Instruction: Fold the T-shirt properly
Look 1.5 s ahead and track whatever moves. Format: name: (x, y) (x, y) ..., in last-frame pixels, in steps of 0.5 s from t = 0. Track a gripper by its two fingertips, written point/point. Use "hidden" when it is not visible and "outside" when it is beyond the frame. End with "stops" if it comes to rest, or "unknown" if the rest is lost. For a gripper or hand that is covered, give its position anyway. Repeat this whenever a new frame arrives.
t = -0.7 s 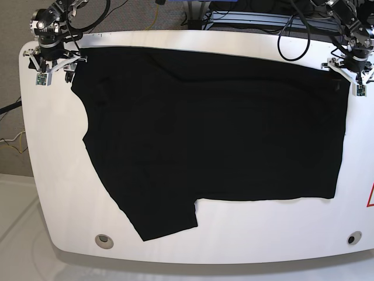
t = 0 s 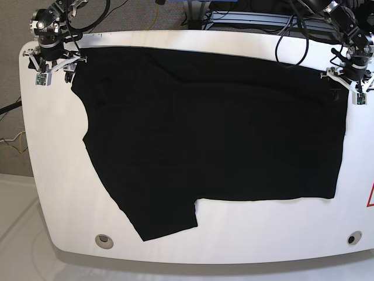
robot's left gripper: (356, 100)/(338, 100) (357, 109)/(338, 109) (357, 109)/(338, 109) (356, 102)/(337, 102)

